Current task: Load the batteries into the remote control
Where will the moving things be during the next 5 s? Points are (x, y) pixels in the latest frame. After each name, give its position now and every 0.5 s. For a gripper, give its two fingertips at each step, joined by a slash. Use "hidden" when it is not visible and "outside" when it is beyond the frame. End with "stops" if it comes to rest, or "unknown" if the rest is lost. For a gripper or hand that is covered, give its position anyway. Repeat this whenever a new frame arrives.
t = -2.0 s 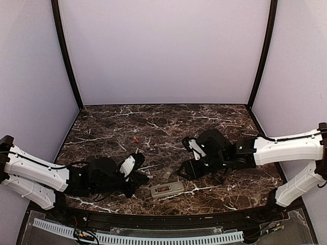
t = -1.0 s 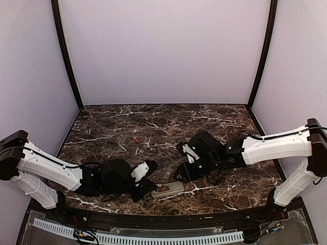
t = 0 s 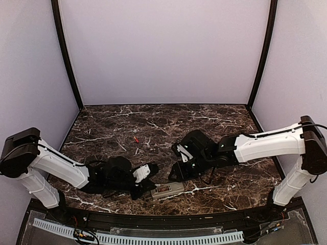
black and silver battery: (155, 186) (156, 187) (158, 187) (161, 187) (163, 187) stops
robot's left gripper: (155, 186)/(155, 187) (155, 186)/(156, 188) (157, 187)/(158, 189) (160, 188)/(161, 189) (162, 187)/(162, 189) (165, 187)/(166, 190) (164, 186)/(166, 192) (158, 177)/(160, 185) (153, 189)/(153, 191) (156, 189)/(156, 190) (157, 189)/(157, 190)
robot's right gripper: (169, 179)/(176, 178) (167, 181)/(173, 180) (168, 182)/(173, 181) (168, 183)/(173, 182) (165, 187)/(167, 187) (167, 187)/(168, 187) (167, 187)/(168, 187) (167, 187)/(168, 187) (168, 185)/(169, 185) (182, 181)/(185, 181) (183, 184)/(186, 184)

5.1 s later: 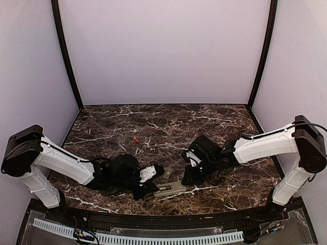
robot's left gripper: (157, 189)/(158, 190) (158, 189)/(158, 190) (158, 189)/(159, 189) (159, 189)/(160, 189) (159, 188)/(159, 189) (164, 177)/(167, 188) (165, 179)/(167, 189) (166, 182)/(168, 190) (167, 183)/(167, 186) (166, 183)/(167, 188) (163, 181)/(166, 191)
robot's right gripper: (182, 183)/(185, 183) (166, 188)/(166, 188) (165, 190)/(165, 190) (166, 189)/(166, 189) (169, 188)/(169, 188) (178, 178)/(179, 177) (184, 181)/(186, 181) stops

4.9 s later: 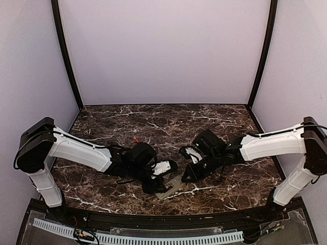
robot's left gripper: (163, 182)/(166, 191) (156, 183)/(157, 187) (156, 189)/(157, 191) (159, 190)/(160, 192) (160, 190)/(161, 191) (164, 191)/(164, 191) (162, 189)/(162, 190) (161, 183)/(165, 193) (165, 182)/(170, 190) (164, 181)/(169, 189) (163, 178)/(169, 186)
robot's right gripper: (182, 180)/(184, 180) (180, 180)/(182, 180) (174, 183)/(174, 183) (171, 186)/(171, 186) (169, 186)/(169, 186) (167, 185)/(167, 185) (166, 186)/(166, 186) (167, 179)/(167, 179) (182, 172)/(182, 172) stops

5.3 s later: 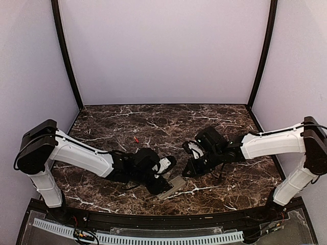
robot's left gripper: (163, 181)/(169, 188) (164, 184)/(168, 189) (165, 184)/(168, 188) (165, 183)/(170, 190) (160, 180)/(166, 190) (155, 177)/(160, 186) (126, 130)/(141, 136) (119, 129)/(132, 125) (125, 136)/(138, 131) (126, 141)/(138, 137) (129, 142)/(135, 140)
robot's right gripper: (183, 175)/(183, 175) (183, 175)/(183, 175) (183, 175)/(184, 175) (183, 175)/(184, 175) (183, 175)/(184, 175) (183, 175)/(185, 175) (185, 169)/(191, 167) (187, 167)/(193, 165) (188, 167)/(195, 165) stops

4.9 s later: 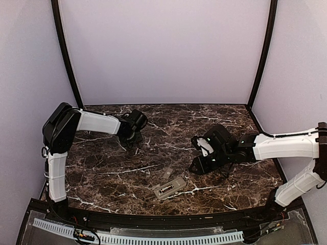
red and orange battery: hidden hidden hidden hidden (163, 117) (165, 115) (166, 116) (166, 120) (170, 125) (182, 133) (186, 138)
robot's left gripper: (128, 142)/(137, 139) (129, 142)/(132, 141) (127, 145)/(128, 145) (148, 124)/(150, 124) (163, 113)/(164, 113) (165, 112)/(166, 113) (165, 114)/(167, 115) (165, 118)/(166, 119) (158, 124)/(169, 132) (157, 172)/(169, 190) (153, 180)/(163, 198)
robot's right gripper: (190, 170)/(196, 168) (190, 169)/(196, 167) (190, 167)/(197, 166) (177, 141)/(184, 137) (161, 126)/(165, 122) (160, 124)/(163, 121) (161, 126)/(163, 123) (161, 127)/(162, 127) (167, 133)/(168, 133) (191, 144)/(192, 144) (191, 150)/(192, 150)

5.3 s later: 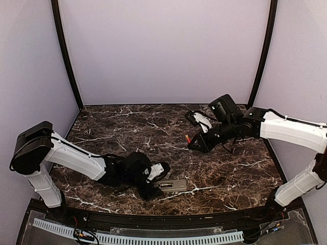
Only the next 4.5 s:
grey remote control: (171, 186) (173, 191) (174, 195) (176, 197) (176, 194) (173, 194) stops
black and silver battery: (166, 185) (169, 190) (170, 194) (171, 196) (171, 192) (168, 193) stops
red and orange battery: (189, 140) (187, 138) (187, 141) (186, 143) (186, 145) (185, 146) (186, 147) (180, 148) (173, 155) (169, 158)
robot's left gripper: (156, 181)/(162, 194) (160, 189)/(160, 199) (162, 191)/(160, 202) (163, 190)/(160, 201) (163, 184)/(160, 195) (160, 187)/(158, 198) (159, 187)/(158, 202) (158, 151)/(160, 171) (160, 142)/(156, 156) (167, 147)/(163, 156)
robot's right gripper: (189, 147)/(190, 146) (188, 145)/(189, 144) (189, 146)/(189, 145) (187, 149)/(188, 148) (187, 151)/(188, 150) (187, 151)/(188, 151) (187, 154)/(188, 154) (181, 156)/(182, 155) (174, 163)/(175, 162) (170, 163)/(171, 162)

